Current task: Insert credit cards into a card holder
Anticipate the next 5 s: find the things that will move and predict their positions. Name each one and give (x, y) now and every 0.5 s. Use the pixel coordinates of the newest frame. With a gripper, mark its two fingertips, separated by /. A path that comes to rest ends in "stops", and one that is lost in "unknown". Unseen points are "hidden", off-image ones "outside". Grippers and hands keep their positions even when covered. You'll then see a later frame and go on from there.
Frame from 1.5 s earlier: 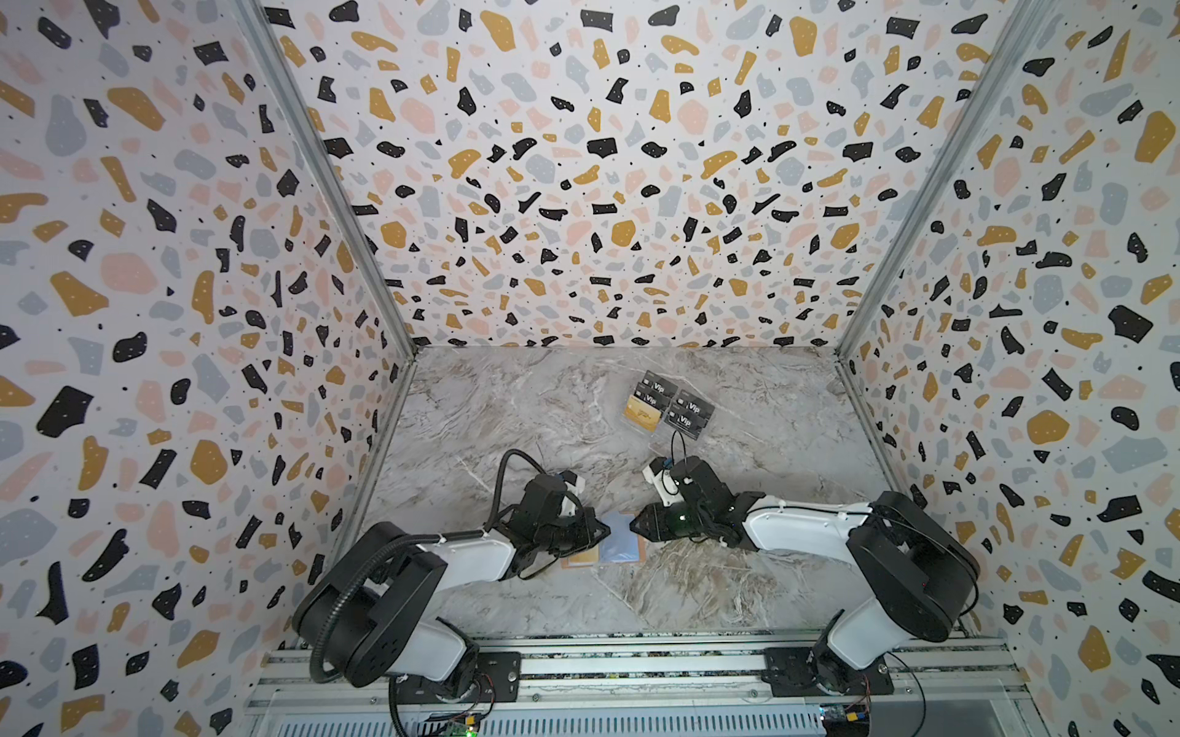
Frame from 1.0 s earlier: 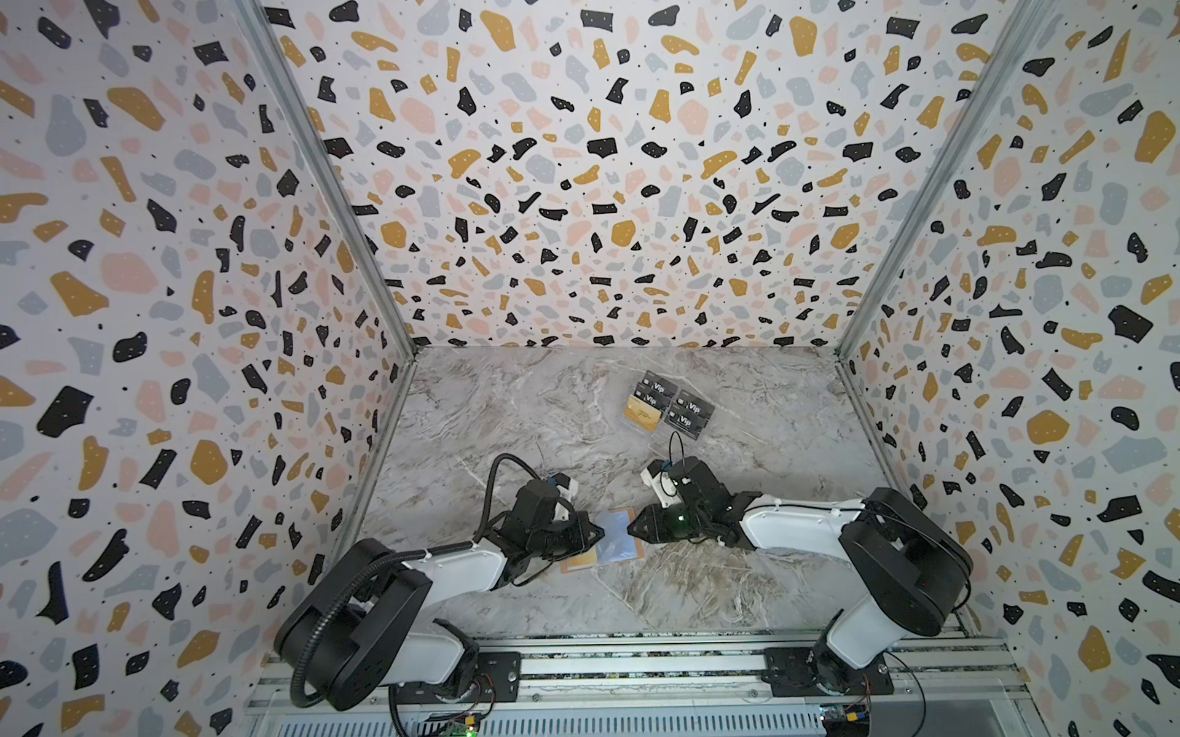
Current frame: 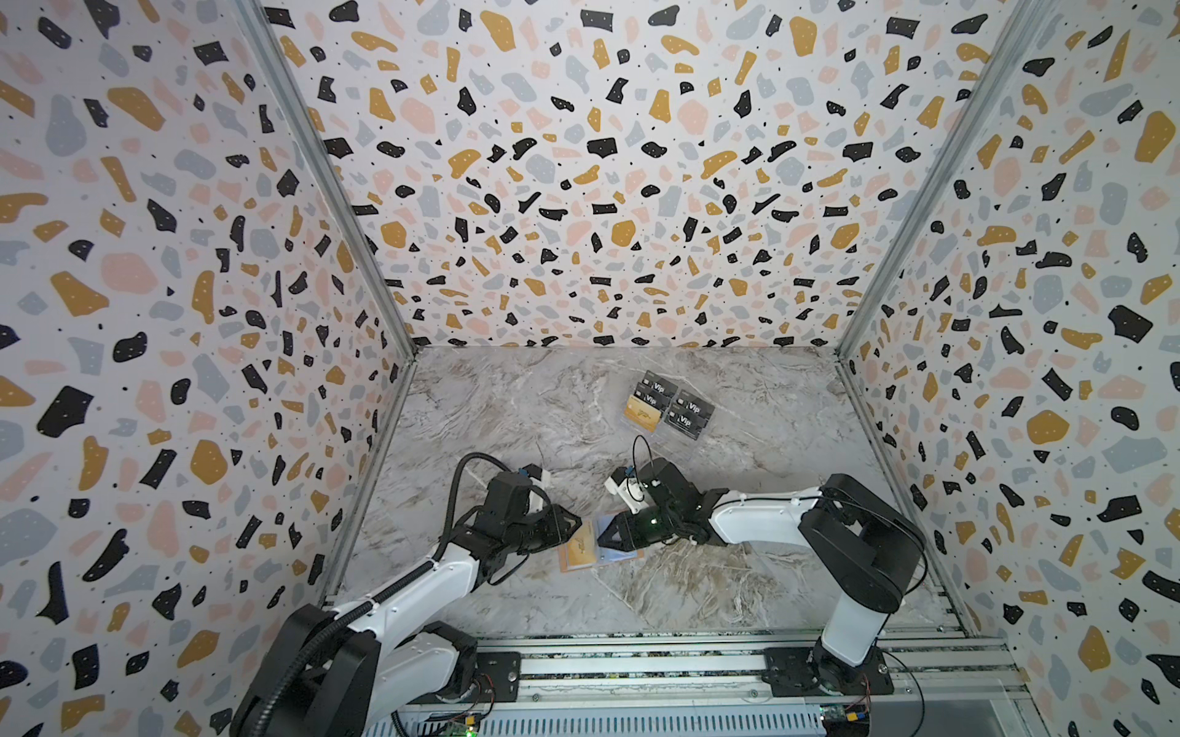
right gripper: (597, 538)/(603, 544) (601, 536)/(607, 542) (605, 534)/(610, 540) (608, 532)/(614, 538) (608, 500)/(614, 506) (608, 468)/(614, 474) (623, 425)/(630, 433) (634, 402)/(641, 411) stops

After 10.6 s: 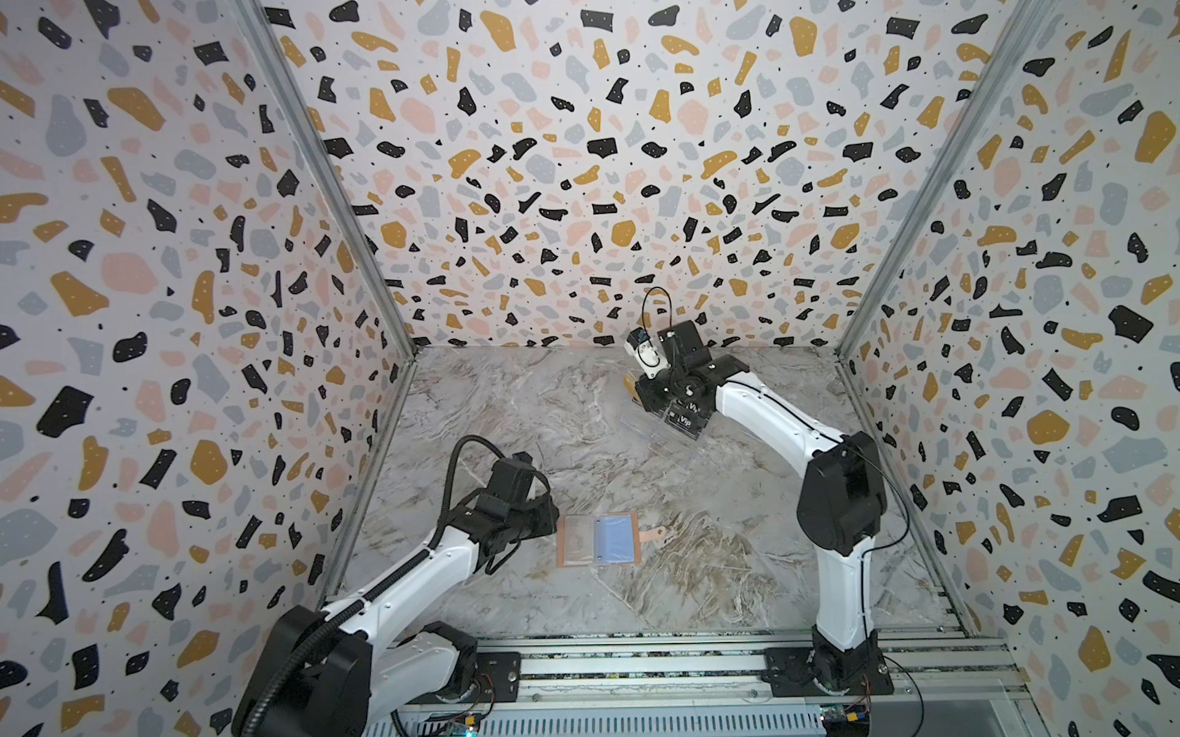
yellow credit card: (636, 389) (618, 448) (605, 523) (607, 525) (610, 520) (607, 524) (604, 531) (606, 535) stops
left gripper: (559, 514)/(555, 525) (562, 510)/(557, 523) (562, 527)/(557, 538) (564, 533)/(559, 542) (568, 534)/(563, 544) stops
right gripper: (638, 385)/(642, 392) (619, 446)/(623, 451) (605, 518)/(608, 523) (609, 521)/(612, 526) (610, 513)/(614, 518) (607, 518)/(611, 524) (602, 524)/(606, 530) (605, 528)/(608, 533) (609, 531)/(613, 537) stops

